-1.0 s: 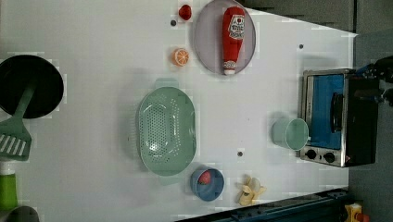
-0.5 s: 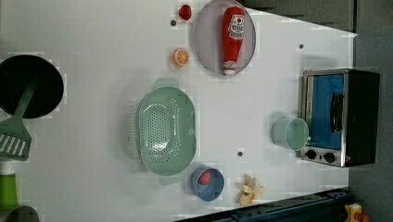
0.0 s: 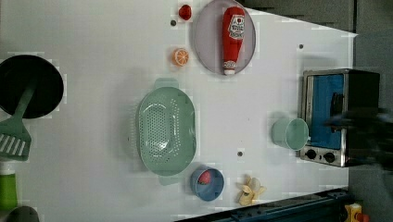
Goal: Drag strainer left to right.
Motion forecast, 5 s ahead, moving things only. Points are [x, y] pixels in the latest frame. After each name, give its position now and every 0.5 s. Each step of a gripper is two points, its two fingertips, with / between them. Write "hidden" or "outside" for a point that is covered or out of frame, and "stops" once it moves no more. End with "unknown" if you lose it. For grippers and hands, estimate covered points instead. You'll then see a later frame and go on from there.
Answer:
green oval strainer: [166, 131] [166, 131] [166, 131] [167, 131] [174, 127] [176, 126] [182, 125] [194, 123] [210, 119] [231, 117] [243, 120]
black robot gripper: [324, 123]/[349, 161] [208, 130]/[229, 161] [179, 119]/[190, 153] [152, 109]/[158, 141] [164, 113]/[169, 142] [170, 110]/[172, 138] [181, 107]/[182, 135] [200, 107]/[200, 134] [218, 103]/[218, 130] [238, 102]/[238, 128] [250, 105]/[253, 130]

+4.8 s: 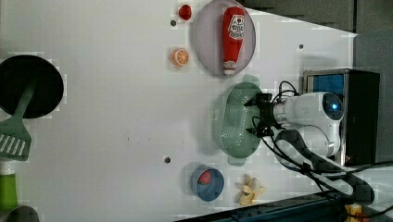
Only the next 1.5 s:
green oval strainer: [241, 120] [246, 120] [251, 121] [255, 121]
black robot gripper: [244, 105]/[246, 129] [258, 105]/[264, 131] [273, 105]/[281, 132] [286, 105]/[297, 133]

